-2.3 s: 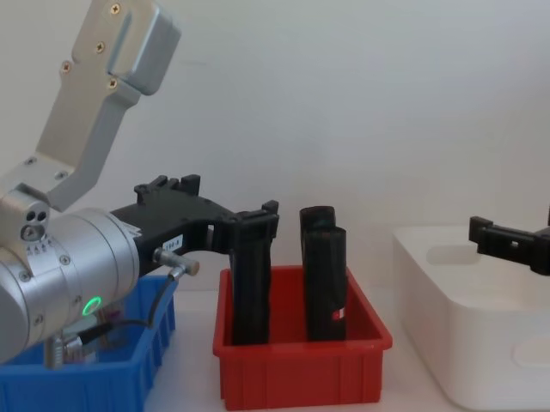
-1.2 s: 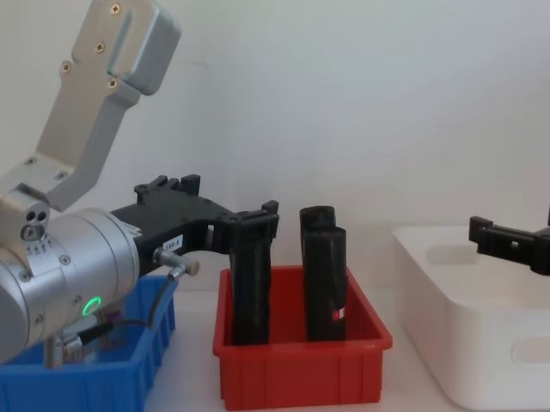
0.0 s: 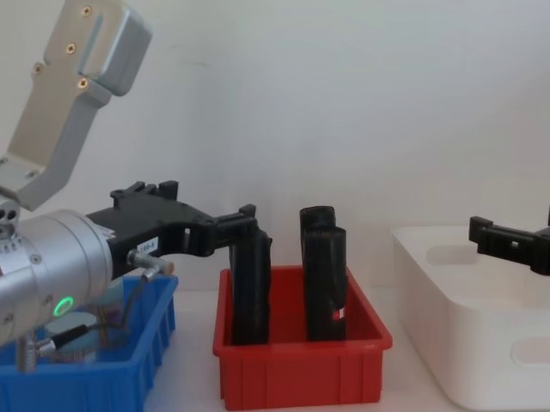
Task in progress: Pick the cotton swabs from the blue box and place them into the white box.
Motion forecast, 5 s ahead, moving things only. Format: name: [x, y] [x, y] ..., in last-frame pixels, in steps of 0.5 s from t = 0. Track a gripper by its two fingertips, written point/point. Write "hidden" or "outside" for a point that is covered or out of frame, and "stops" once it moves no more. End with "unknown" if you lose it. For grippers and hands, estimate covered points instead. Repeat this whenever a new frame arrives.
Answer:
cotton swab jar with light blue lid: [75, 357] [75, 357] [75, 357] [75, 357] [75, 354] [79, 348] [82, 341] [84, 325] [102, 273] [134, 224] [201, 201]
left gripper: [249, 214]/[169, 190] [204, 243]/[128, 221] [158, 272]/[86, 253] [113, 300]/[45, 284] [100, 323]/[35, 307] [98, 321]/[42, 308] [99, 314]/[53, 303] [99, 297]/[61, 288] [116, 242]/[79, 233] [146, 191]/[111, 183] [209, 163]/[181, 157]

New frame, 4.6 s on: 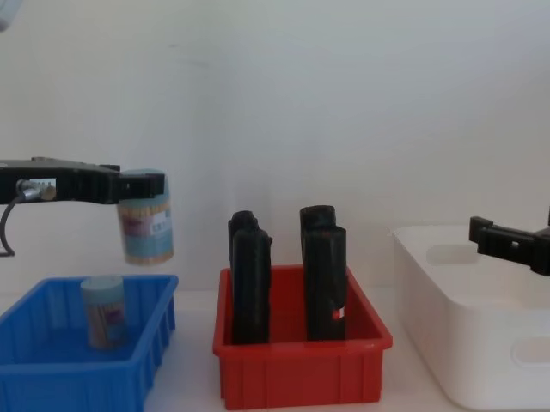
cotton swab jar with light blue lid: [145, 217] [215, 197] [290, 181] [321, 175] [330, 173] stops
left gripper: [156, 185]/[123, 176] [223, 158]/[196, 153] [297, 137]/[277, 137] [328, 128]/[308, 130] [338, 124]/[316, 127] [340, 124]/[318, 126] stops
right gripper: [477, 228]/[548, 214] [477, 228]/[548, 214] [477, 228]/[548, 214] [462, 228]/[539, 212] [419, 237]/[489, 211] [383, 235]/[446, 200] [368, 223]/[431, 186] [357, 214]/[421, 180] [331, 218]/[394, 184] [309, 216]/[364, 186] [308, 206]/[355, 181]

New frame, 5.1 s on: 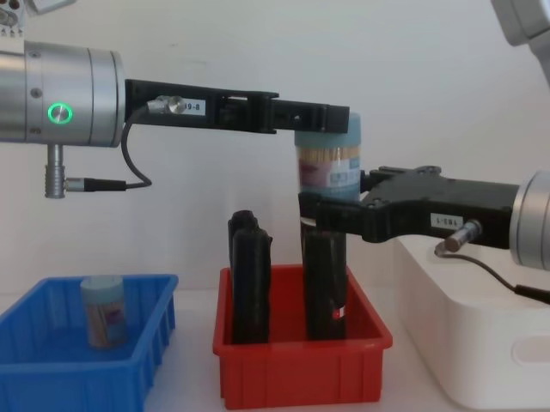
cotton swab jar with light blue lid: [329, 171] [333, 160] [382, 162] [456, 181] [507, 231] [507, 328] [528, 348] stops
left gripper: [340, 119]/[318, 123] [350, 123]/[297, 122] [349, 123]/[289, 122] [349, 123]/[288, 122] [349, 123]/[288, 122] [349, 123]/[288, 122] [348, 125]/[287, 123] [345, 135]/[284, 130] [331, 168]/[268, 151] [311, 191]/[241, 168] [290, 204]/[215, 178]
right gripper: [308, 204]/[354, 180] [310, 192]/[357, 169] [360, 193]/[407, 172] [432, 209]/[480, 192] [487, 236]/[535, 222] [492, 263]/[545, 251] [489, 257]/[548, 243] [490, 248]/[548, 234] [485, 248]/[548, 232] [480, 242]/[548, 226] [477, 231]/[548, 216]

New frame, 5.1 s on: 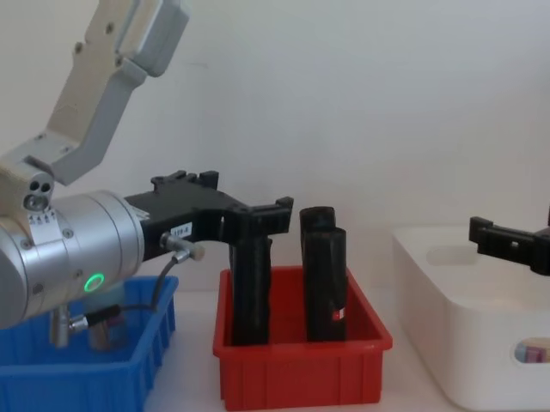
black garbage bag roll: [326, 295] [326, 295] [326, 295] [326, 295] [326, 295] [326, 295] [326, 295] [333, 257] [340, 219] [363, 180] [428, 156]
left gripper: [286, 207]/[210, 180] [275, 210]/[195, 183] stops
right gripper: [477, 228]/[548, 214] [476, 228]/[548, 214] [460, 236]/[533, 220] [414, 252]/[481, 232] [363, 267]/[420, 245] [332, 272]/[380, 250] [307, 274]/[345, 252] [316, 234]/[354, 217] [325, 194]/[363, 181] [350, 153]/[387, 143] [414, 125]/[454, 118]

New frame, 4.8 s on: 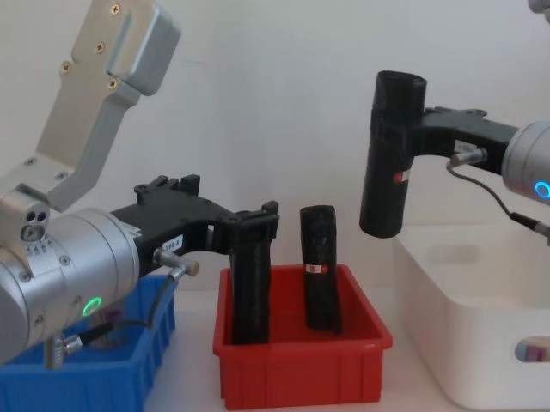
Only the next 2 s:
black garbage bag roll: [391, 154] [483, 157] [486, 216] [490, 275] [492, 311]
right gripper: [378, 127]/[417, 118] [467, 123]/[510, 118] [475, 140]/[526, 135] [483, 157]/[541, 153] [487, 167]/[548, 163]

